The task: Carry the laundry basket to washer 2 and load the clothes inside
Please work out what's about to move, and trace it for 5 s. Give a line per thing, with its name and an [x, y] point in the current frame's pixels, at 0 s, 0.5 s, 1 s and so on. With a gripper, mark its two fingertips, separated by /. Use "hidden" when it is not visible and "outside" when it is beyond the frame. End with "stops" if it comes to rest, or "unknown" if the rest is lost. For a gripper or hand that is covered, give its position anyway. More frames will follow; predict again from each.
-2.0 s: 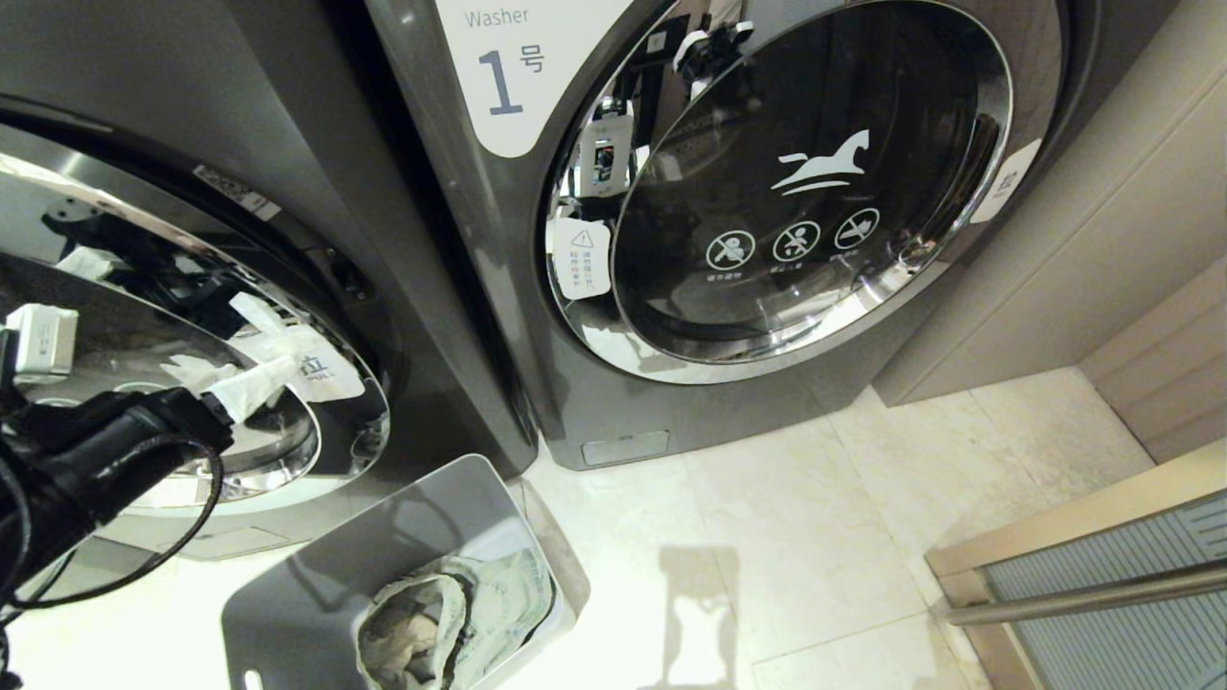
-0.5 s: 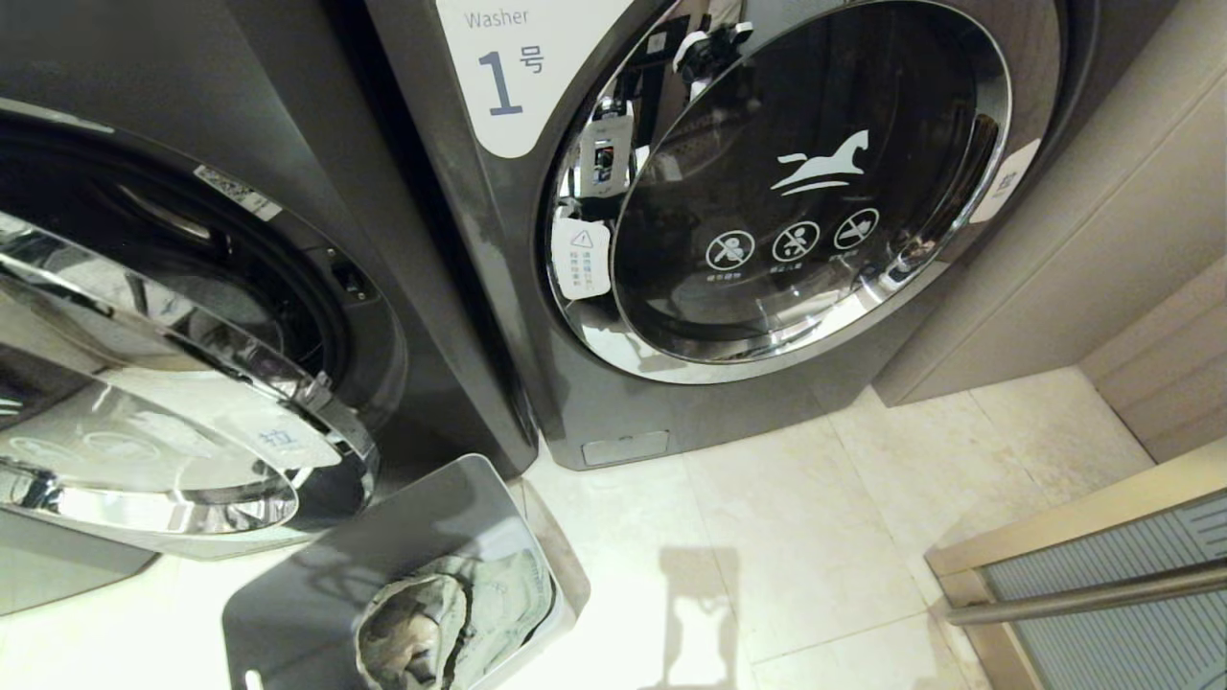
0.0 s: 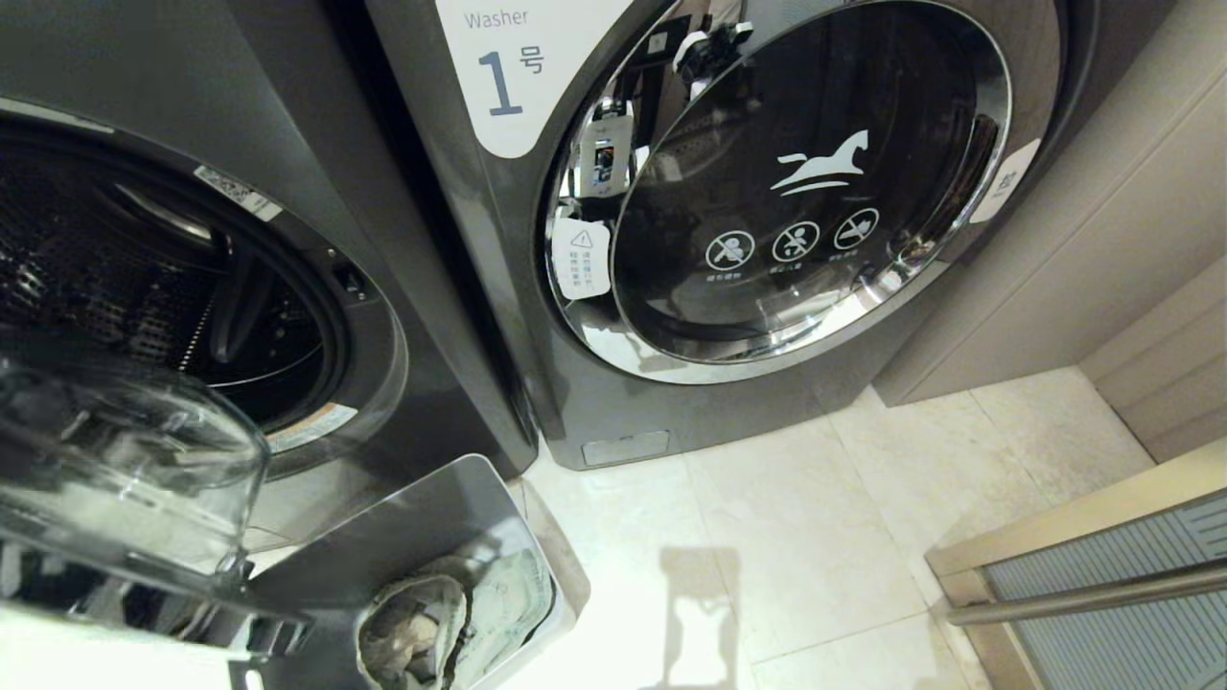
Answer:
round glass washer door: [105, 514] [69, 565] [48, 590] [34, 608] [35, 607] [41, 604] [16, 634] hidden hidden hidden hidden

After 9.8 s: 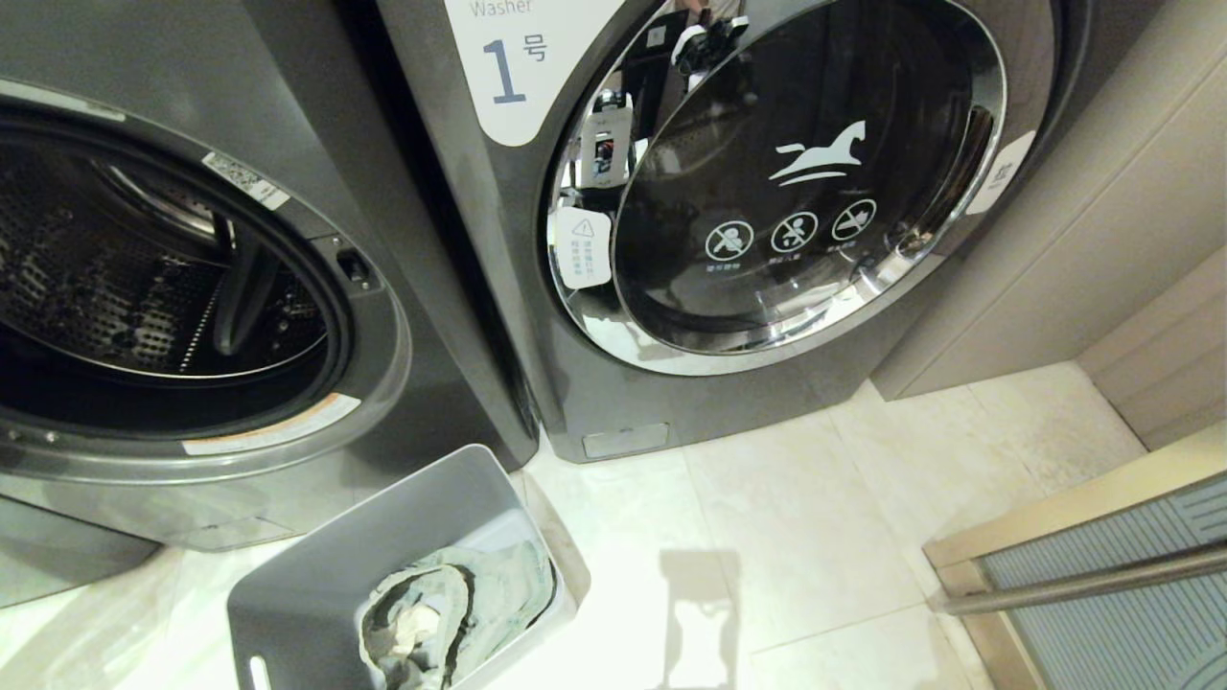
round glass washer door: hidden hidden [4, 514] [4, 514] [4, 514] [35, 429] [88, 301] [134, 226] [136, 227] [150, 230] [188, 225]
gray-green garment: [453, 615] [456, 593] [458, 577] [458, 577] [458, 577] [502, 561] [574, 538] [627, 531] [629, 531] [648, 531] [701, 531]

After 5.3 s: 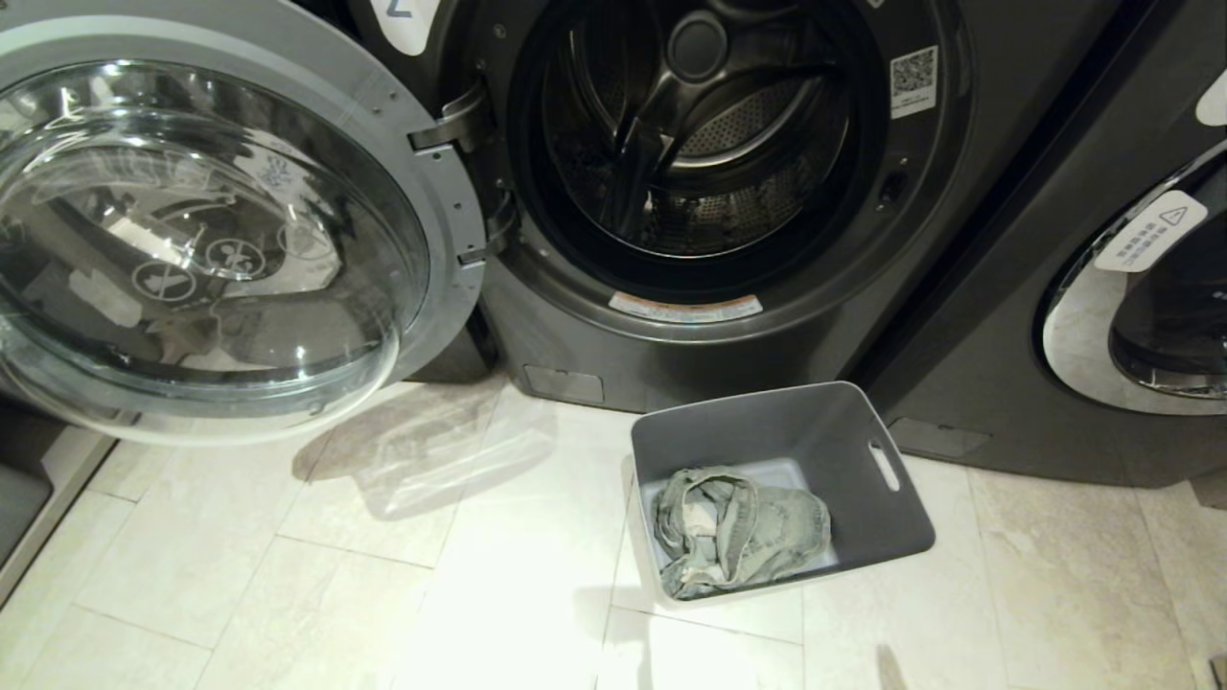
round glass washer door: [219, 222] [265, 221] [268, 220] [256, 234] [237, 280] stops
gray-green garment: [736, 531] [792, 529] [796, 529] [799, 550] [806, 595] stops
robot's right gripper: outside outside outside outside outside outside outside [1098, 663]/[1102, 661] [976, 629]/[979, 628] [885, 594]/[887, 593] [816, 584]/[857, 572]

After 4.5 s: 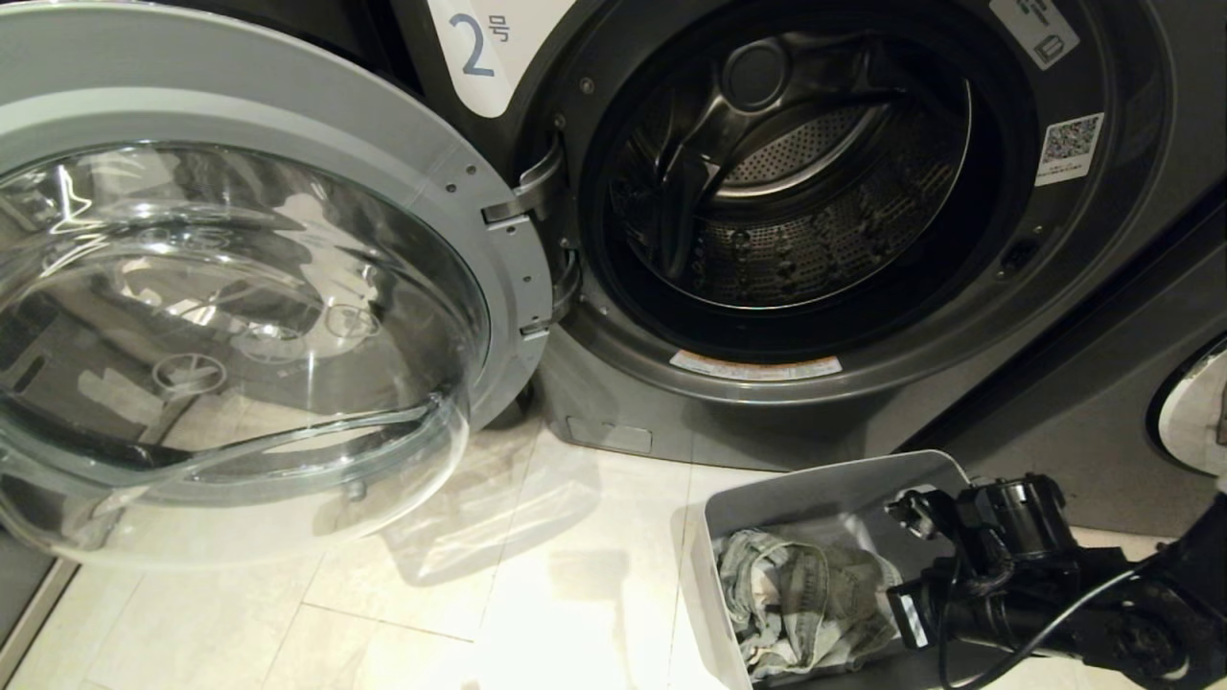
robot's right gripper: [879, 592]/[883, 591] [813, 582]/[855, 570] [795, 585]/[853, 567] [831, 567]/[899, 555] [842, 551]/[914, 542] [842, 563]/[913, 556] [833, 576]/[902, 569] [829, 585]/[896, 579] stops

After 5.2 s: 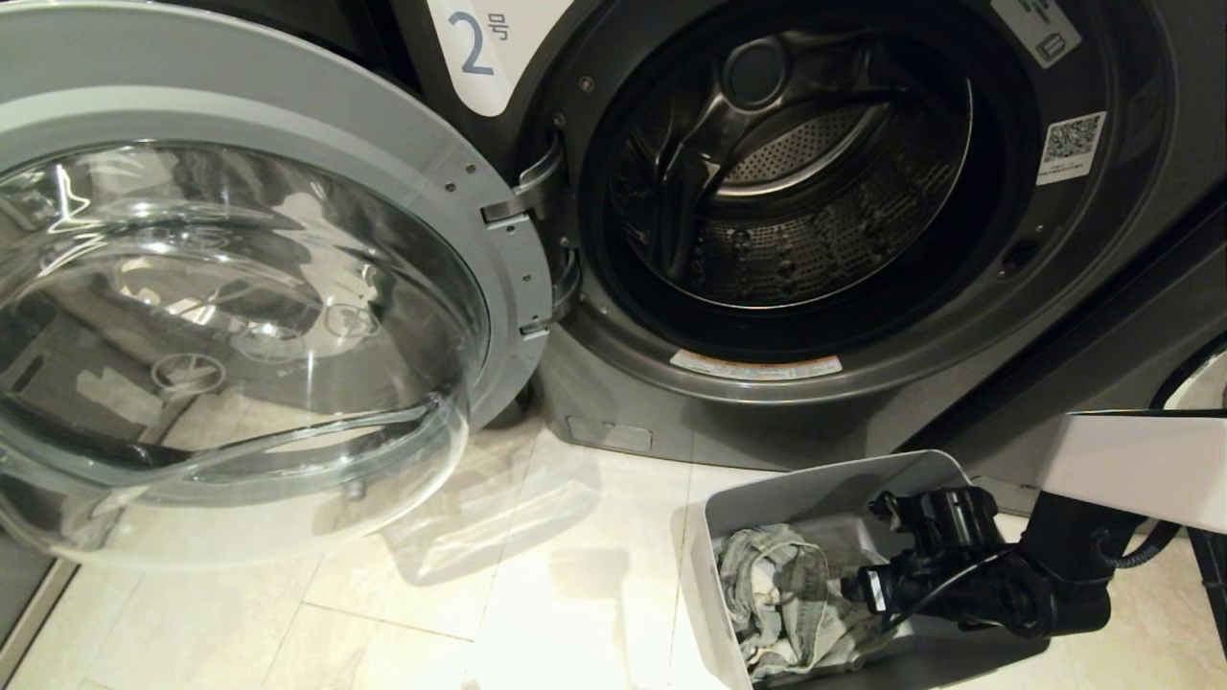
round glass washer door: [234, 288] [221, 279] [211, 269] [200, 258] stops
gray-green garment: [807, 602] [805, 582] [808, 561] [814, 545] stops
robot's right gripper: [829, 585]/[896, 578] [830, 587]/[898, 580] [819, 579]/[886, 569] [806, 571]/[872, 557] [784, 547]/[851, 530] [763, 534]/[829, 516] [753, 526]/[820, 508] [761, 517]/[799, 507] [778, 516]/[781, 515] [794, 508]/[798, 507] [808, 499]/[811, 498]

